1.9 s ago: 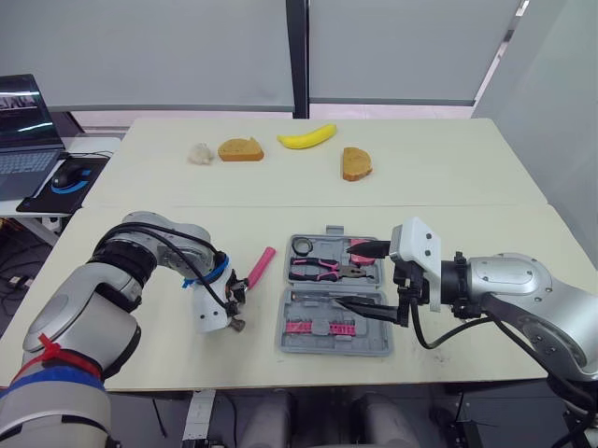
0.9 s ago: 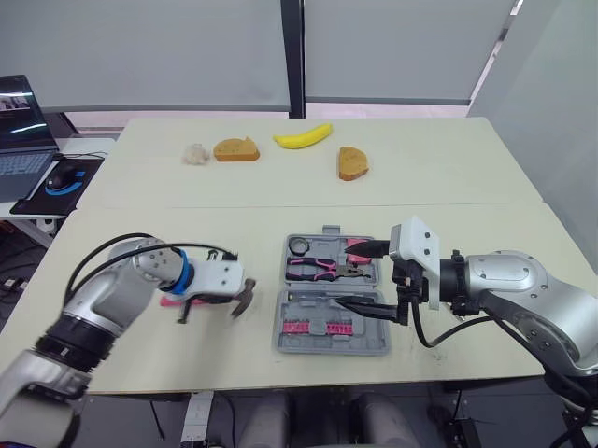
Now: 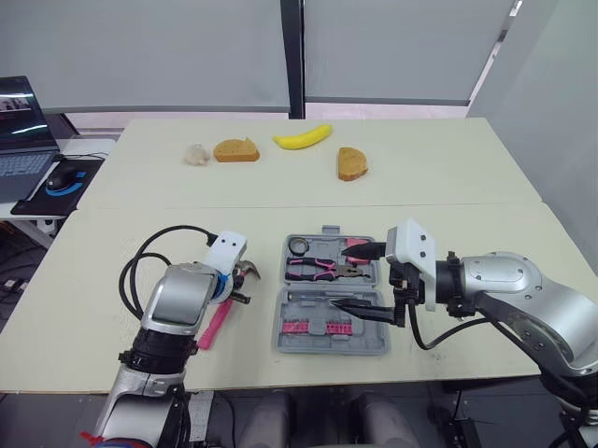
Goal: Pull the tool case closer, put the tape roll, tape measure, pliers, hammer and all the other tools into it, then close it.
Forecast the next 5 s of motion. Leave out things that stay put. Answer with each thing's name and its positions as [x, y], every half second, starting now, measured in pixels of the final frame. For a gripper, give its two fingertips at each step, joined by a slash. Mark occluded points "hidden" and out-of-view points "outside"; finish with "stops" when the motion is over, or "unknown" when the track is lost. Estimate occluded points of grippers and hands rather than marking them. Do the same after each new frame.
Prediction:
pink-handled hammer: [227, 301] [228, 298] [228, 298] [228, 298] [228, 298] [228, 298] [243, 301] [281, 309] [325, 322] [334, 320] [335, 316]
left gripper: [240, 288]/[232, 284] [248, 282]/[235, 275] [229, 292]/[192, 281] [233, 290]/[200, 278] [257, 282]/[227, 272] [255, 275]/[238, 269] [272, 283]/[267, 277] [320, 305]/[319, 298] [360, 323]/[358, 316] [365, 321]/[363, 314] [355, 316]/[353, 310]
right gripper: [330, 301]/[340, 253] [332, 302]/[342, 253] [329, 301]/[337, 251] [327, 301]/[334, 250] [329, 296]/[338, 247] [328, 295]/[338, 246] [340, 295]/[349, 248] [367, 296]/[377, 250] [391, 324]/[401, 280] [396, 329]/[408, 285] [397, 325]/[410, 281]

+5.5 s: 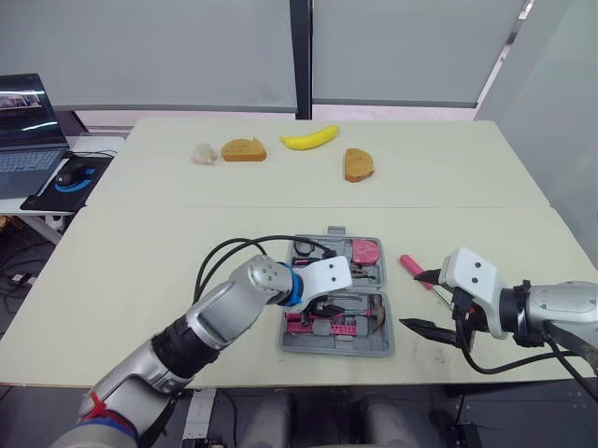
pink-handled screwdriver: [434, 288] [434, 288] [434, 288] [434, 288] [434, 288] [434, 288] [434, 288] [434, 288] [430, 290] [411, 296] [392, 302]
left gripper: [344, 312]/[341, 306] [339, 316]/[336, 310] [334, 320]/[332, 315] [290, 308]/[282, 294] [246, 296]/[232, 273] [203, 285]/[182, 252] [244, 270]/[226, 232] [342, 282]/[338, 228] [342, 300]/[342, 244] [315, 311]/[316, 257] [288, 321]/[291, 269]
right gripper: [399, 320]/[413, 277] [401, 318]/[416, 275] [404, 315]/[419, 273] [439, 308]/[458, 268] [475, 301]/[496, 263] [511, 293]/[535, 258] [475, 290]/[494, 256] [427, 286]/[444, 259] [412, 294]/[430, 272] [397, 300]/[409, 282] [382, 306]/[387, 292]

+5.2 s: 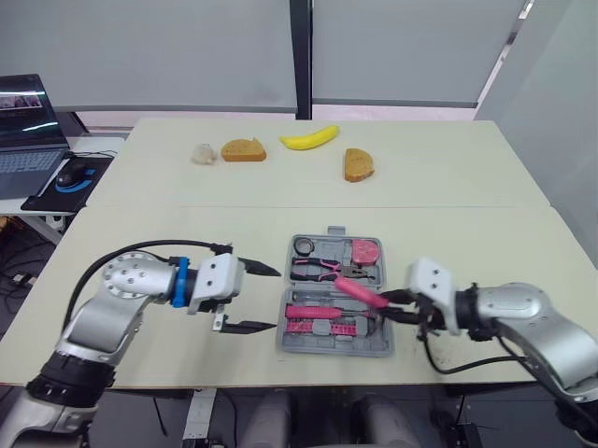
pink-handled screwdriver: [384, 304] [335, 329] [330, 344] stops
left gripper: [278, 326]/[281, 274] [249, 363]/[266, 305] [238, 380]/[257, 322] [240, 384]/[259, 324] [240, 387]/[259, 326] [241, 384]/[260, 324] [243, 380]/[262, 321] [245, 378]/[263, 319] [246, 376]/[265, 318] [248, 376]/[266, 317] [249, 366]/[265, 310]
right gripper: [376, 309]/[378, 296] [329, 335]/[331, 326] [325, 347]/[326, 340] [325, 346]/[326, 339] [326, 346]/[327, 338] [324, 347]/[325, 339] [320, 347]/[321, 341] [318, 346]/[319, 340] [317, 341]/[319, 337] [320, 343]/[322, 339] [327, 337]/[329, 333]

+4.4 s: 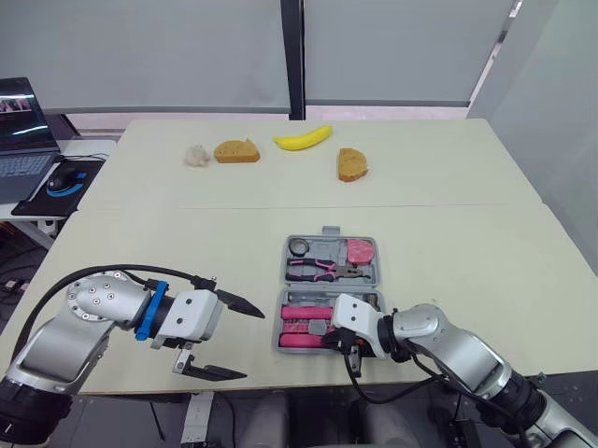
pink-handled hammer: [336, 314] [336, 314] [336, 314] [336, 314] [338, 317] [339, 320] [340, 324] [339, 330] [338, 336] stops
pink-handled screwdriver: [330, 342] [330, 342] [330, 342] [330, 342] [333, 346] [336, 350] [339, 354] [339, 361] [339, 368] stops
grey tool case: [335, 295] [335, 295] [335, 295] [335, 295] [337, 298] [339, 302] [341, 305] [341, 311] [340, 317] stops
black tape roll: [302, 246] [302, 246] [302, 246] [302, 246] [303, 249] [304, 252] [305, 255] [303, 259] [302, 264] stops
pink tape measure: [363, 251] [363, 251] [363, 251] [363, 251] [364, 254] [366, 256] [368, 259] [367, 262] [366, 266] stops
pink and black pliers: [328, 271] [328, 271] [328, 271] [328, 271] [329, 273] [330, 276] [332, 279] [331, 284] [330, 289] stops
left gripper: [248, 375]/[265, 316] [249, 377]/[267, 318] [253, 322]/[258, 276] [259, 284]/[257, 279] [271, 288]/[269, 284] [284, 292]/[282, 288] [296, 296]/[294, 293] [295, 302]/[293, 298] [294, 307]/[292, 304] [291, 311]/[289, 308] [281, 306]/[279, 302]
right gripper: [320, 343]/[322, 338] [319, 346]/[320, 342] [359, 302]/[361, 298] [411, 293]/[413, 289] [401, 295]/[403, 291] [392, 296]/[394, 292] [382, 298]/[384, 294] [382, 302]/[384, 299] [382, 307]/[384, 303] [388, 309]/[390, 305] [414, 290]/[417, 286]

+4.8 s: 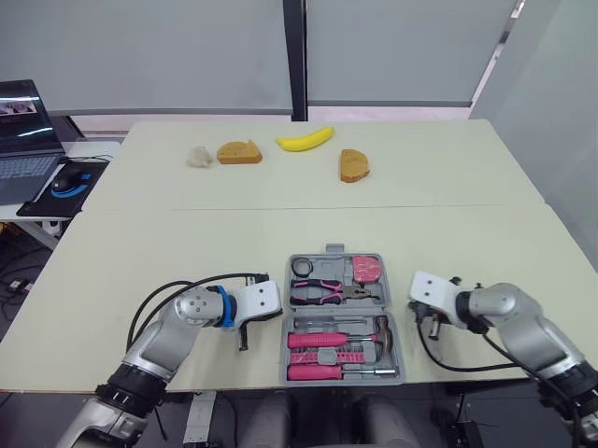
grey tool case: [340, 320] [340, 320] [340, 320] [340, 320] [340, 320] [340, 320] [337, 317] [337, 322] [340, 338] [342, 347] [345, 347]
left gripper: [283, 313]/[281, 309] [278, 296]/[276, 292] [297, 319]/[295, 314] [317, 342]/[315, 337] [332, 361]/[330, 355] [331, 362]/[329, 357] [332, 360]/[330, 355] [307, 364]/[305, 358] [270, 358]/[268, 352] [267, 352]/[265, 346] [279, 356]/[278, 351]
right gripper: [407, 306]/[409, 302] [423, 265]/[430, 260] [401, 262]/[406, 258] [379, 259]/[383, 255] [360, 254]/[363, 251] [352, 243]/[356, 240] [356, 234]/[361, 231] [364, 247]/[366, 242] [378, 284]/[379, 275] [406, 328]/[409, 317] [410, 348]/[411, 341]

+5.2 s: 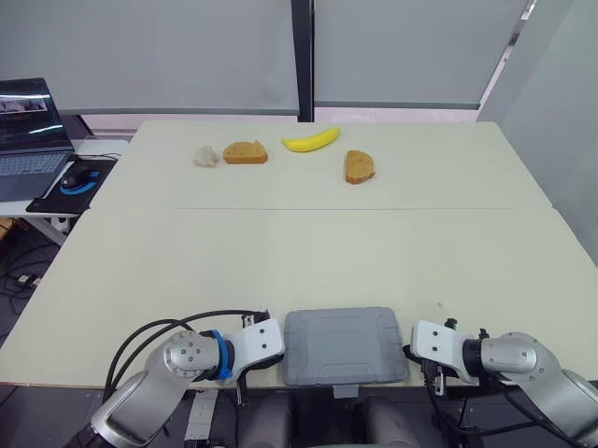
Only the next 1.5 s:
left gripper: [284, 357]/[283, 352] [279, 329]/[273, 316] [275, 301]/[262, 281] [272, 285]/[256, 259]
right gripper: [404, 352]/[404, 347] [410, 324]/[416, 314] [417, 297]/[427, 281] [421, 280]/[435, 261]

